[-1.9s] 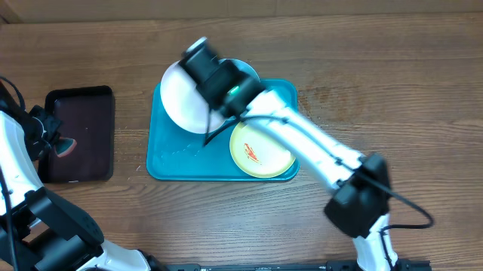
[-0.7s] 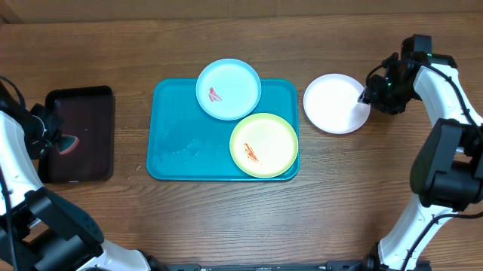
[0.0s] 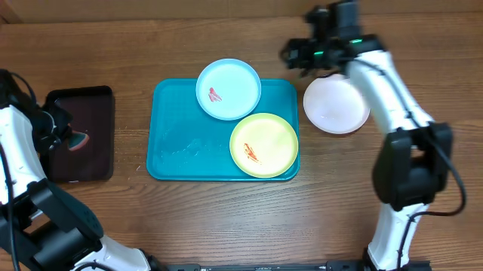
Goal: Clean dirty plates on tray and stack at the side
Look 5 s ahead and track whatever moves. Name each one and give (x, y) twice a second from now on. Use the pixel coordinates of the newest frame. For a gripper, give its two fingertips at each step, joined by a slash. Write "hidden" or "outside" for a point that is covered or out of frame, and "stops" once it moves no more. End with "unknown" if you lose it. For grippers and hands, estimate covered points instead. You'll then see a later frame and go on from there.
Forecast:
light blue plate: (229, 89) (229, 89) (229, 89) (225, 93) (190, 118) (185, 125) (187, 125) stops
green and pink sponge: (75, 138) (76, 136) (76, 135) (76, 135) (77, 135) (78, 134) (81, 132) (122, 115) (171, 108) (186, 124) (169, 128)
left gripper: (72, 131)/(66, 140) (74, 129)/(68, 138) (74, 129)/(68, 138) (74, 129)/(68, 138) (75, 129)/(69, 138) (76, 128)/(70, 137) (79, 126)/(73, 135) (120, 108)/(115, 119) (172, 101)/(167, 111) (190, 118)/(181, 125) (174, 123)/(163, 126)
right gripper: (281, 54)/(293, 66) (258, 72)/(265, 85) (248, 78)/(254, 87) (247, 81)/(253, 89) (212, 103)/(218, 109) (207, 107)/(212, 112) (209, 111)/(214, 116) (212, 116)/(218, 119) stops

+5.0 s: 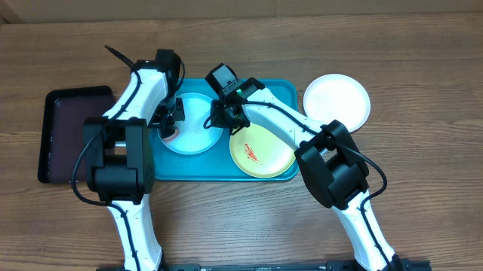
light blue plate: (190, 123) (190, 123) (191, 123) (191, 124) (189, 108) (186, 93) (184, 99) (268, 79) (308, 85) (332, 99) (337, 102)
green and pink sponge: (169, 128) (189, 120) (193, 130) (154, 111) (95, 108) (66, 125) (66, 132) stops
left gripper: (174, 123)/(163, 126) (193, 114)/(184, 121) (198, 124)/(187, 129) (161, 103)/(150, 107) (95, 98)/(88, 106) (62, 117)/(57, 126) (61, 123)/(57, 133) stops
right gripper: (214, 118)/(220, 120) (214, 118)/(220, 120) (214, 118)/(220, 120) (214, 119)/(220, 121) (210, 104)/(216, 106) (193, 81)/(199, 84) (198, 87)/(204, 90) (291, 69)/(298, 72) (328, 75)/(339, 77) (347, 90)/(361, 89) (287, 108)/(296, 108)

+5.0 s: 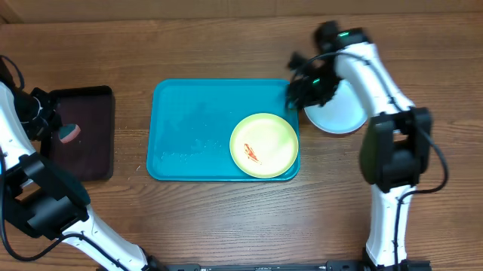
yellow plate: (263, 145) (263, 145) (250, 142) (237, 139) (228, 135) (221, 127) (217, 123) (214, 123) stops
green and pink sponge: (66, 131) (69, 128) (70, 127) (107, 110) (146, 100) (202, 116) (217, 125) (200, 125) (209, 129) (207, 137) (166, 126)
left gripper: (62, 123)/(57, 132) (66, 120)/(60, 129) (66, 119)/(61, 129) (105, 102)/(100, 112) (145, 91)/(141, 102) (204, 109)/(197, 116) (221, 118)/(212, 124) (205, 120)/(194, 123) (214, 123)/(203, 128) (213, 131)/(202, 134) (170, 119)/(160, 123)
right gripper: (287, 108)/(296, 108) (275, 126)/(282, 127) (273, 124)/(280, 126) (262, 125)/(268, 127) (255, 124)/(261, 127) (248, 119)/(254, 122) (244, 117)/(250, 119) (241, 117)/(247, 120) (241, 117)/(247, 120) (240, 117)/(246, 119) (236, 114)/(242, 116)

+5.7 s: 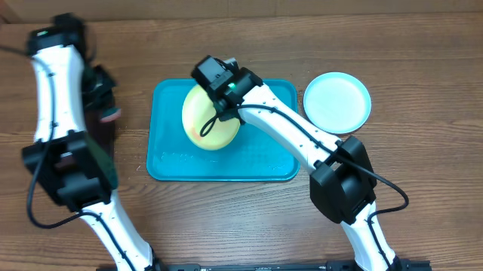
yellow plate: (211, 117) (226, 83) (226, 75) (225, 75) (254, 70) (323, 75) (340, 96) (337, 102) stops
green and pink sponge: (107, 111) (84, 133) (73, 144) stops
left gripper: (110, 102)/(100, 108) (85, 125)/(76, 131) (81, 128)/(67, 137) (84, 103)/(68, 129) (89, 91)/(72, 127) stops
right gripper: (229, 109)/(235, 111) (241, 81)/(247, 83) (233, 68)/(240, 68) (236, 69)/(243, 69) (278, 64)/(284, 67) (352, 72)/(358, 75) (371, 99)/(379, 104) (347, 104)/(369, 112) (314, 103)/(355, 114) (313, 105)/(354, 115) (314, 101)/(355, 112)

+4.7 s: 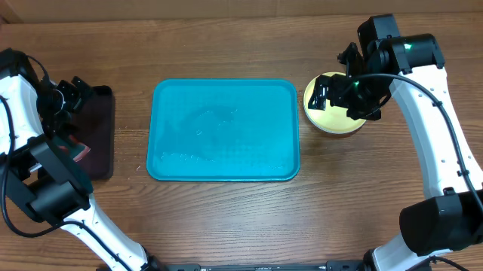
right gripper: (312, 106)/(353, 116) (320, 109)/(355, 117) (334, 132)/(370, 129) (344, 148)/(383, 144) (347, 153)/(385, 149) (342, 153)/(380, 146) (346, 152)/(385, 148) stops

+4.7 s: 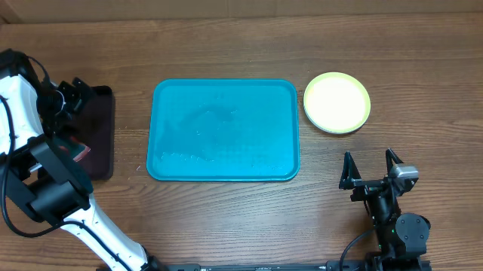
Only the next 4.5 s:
left gripper: (91, 90)/(75, 128) (98, 99)/(92, 128) (112, 126)/(142, 132) (114, 147)/(163, 148) (124, 146)/(171, 150) (131, 154)/(175, 156) (128, 157)/(173, 157) stops

